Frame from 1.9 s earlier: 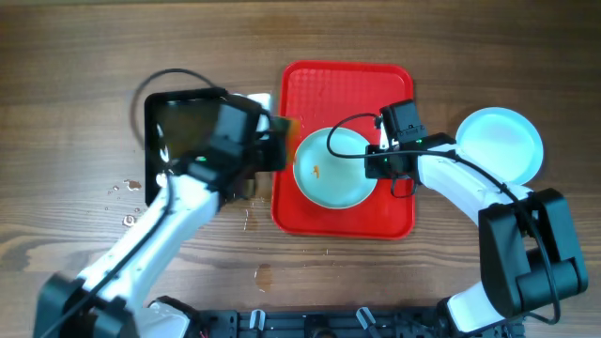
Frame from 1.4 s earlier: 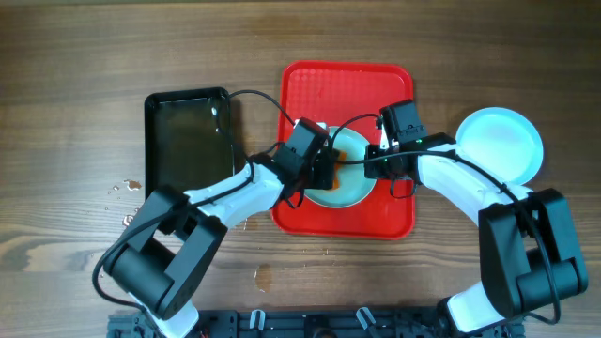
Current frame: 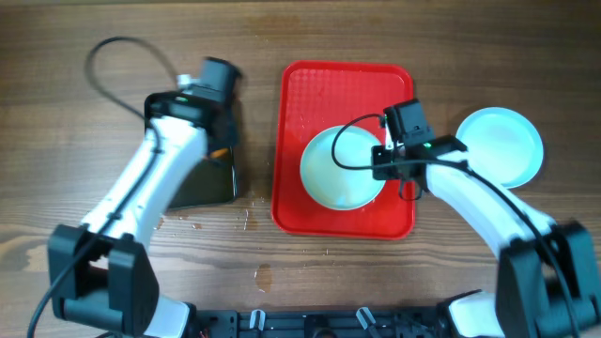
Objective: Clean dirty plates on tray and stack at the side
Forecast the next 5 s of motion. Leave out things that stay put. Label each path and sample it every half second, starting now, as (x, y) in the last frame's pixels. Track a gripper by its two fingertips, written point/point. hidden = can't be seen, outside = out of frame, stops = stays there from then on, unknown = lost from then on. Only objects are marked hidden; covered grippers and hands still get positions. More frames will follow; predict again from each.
light blue plate: (343, 167) (351, 151) (359, 134) (362, 128) (362, 128) (358, 130) (372, 139) (423, 144) (485, 147) (498, 147) (499, 147)
green and orange sponge: (218, 138) (205, 143) (192, 147) (187, 149) (187, 149) (188, 149) (191, 149) (196, 149) (203, 149) stops
robot's left gripper: (209, 138)/(209, 138) (181, 152)/(181, 151) (183, 150)/(183, 150) (183, 150)/(183, 150) (184, 150)/(184, 150) (184, 150)/(184, 150) (187, 150)/(187, 150) (191, 151)/(191, 151) (198, 146)/(199, 146) (166, 160)/(213, 151) (138, 194)/(194, 185)
robot's right gripper: (385, 162)/(386, 162) (384, 136)/(384, 136) (390, 127)/(391, 127) (391, 126)/(392, 126) (391, 126)/(392, 126) (386, 128)/(386, 127) (400, 136)/(400, 136) (514, 152)/(514, 152) (515, 160)/(530, 181) (442, 143)/(471, 148) (410, 185)/(442, 177)

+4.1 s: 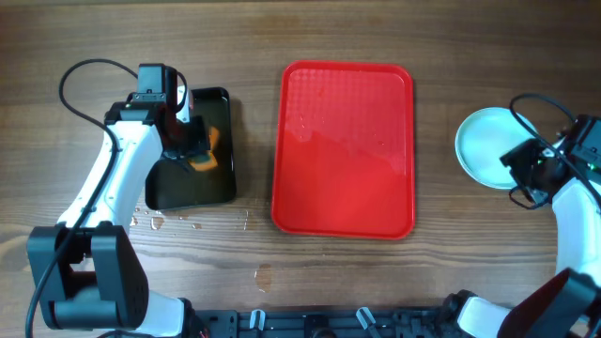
robot's left gripper: (194, 147)/(205, 145) (161, 167)/(210, 157) (133, 199)/(190, 191) (130, 204)/(188, 196) (130, 204)/(188, 196) (130, 204)/(188, 196) (130, 204)/(188, 196) (130, 204)/(188, 196) (130, 204)/(188, 196) (127, 152)/(188, 155) (162, 168)/(214, 179)
robot's right gripper: (505, 153)/(521, 173) (419, 162)/(457, 155) (412, 181)/(440, 180) (425, 167)/(420, 203) (423, 184)/(402, 232) (431, 189)/(478, 186) (418, 188)/(469, 175) (414, 179)/(465, 166) stops

